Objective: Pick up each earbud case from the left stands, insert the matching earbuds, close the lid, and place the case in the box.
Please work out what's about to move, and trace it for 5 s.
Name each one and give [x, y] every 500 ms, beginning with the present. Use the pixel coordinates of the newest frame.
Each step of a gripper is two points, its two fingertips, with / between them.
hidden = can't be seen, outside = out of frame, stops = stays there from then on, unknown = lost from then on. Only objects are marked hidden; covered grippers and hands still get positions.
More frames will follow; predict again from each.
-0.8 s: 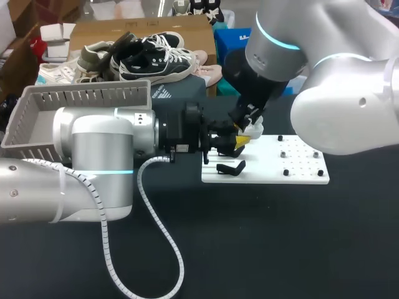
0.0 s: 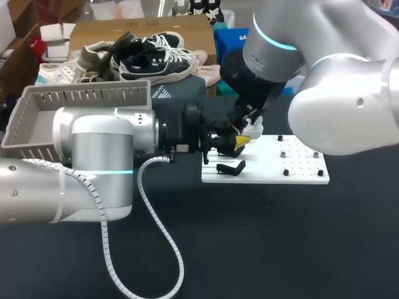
white earbud case: [251, 126] [251, 126] [251, 126] [251, 126] [251, 126] [251, 126] [251, 127] [249, 129] [221, 113] [161, 94] [100, 98]
robot's left gripper: [248, 129]/[249, 138] [248, 129]/[249, 138] [248, 129]/[249, 138] [248, 129]/[249, 138] [248, 129]/[249, 138] [248, 129]/[249, 138] [248, 129]/[250, 138] [248, 129]/[249, 138] [224, 109]/[226, 119] [144, 86]/[148, 95] [96, 100]/[100, 108]
robot's right gripper: [240, 129]/[249, 122] [238, 129]/[249, 121] [238, 129]/[249, 120] [240, 114]/[253, 106] [250, 105]/[263, 98] [246, 108]/[258, 103] [249, 111]/[262, 106] [251, 118]/[264, 112] [262, 110]/[276, 105] [266, 112]/[279, 107] [264, 112]/[278, 108]

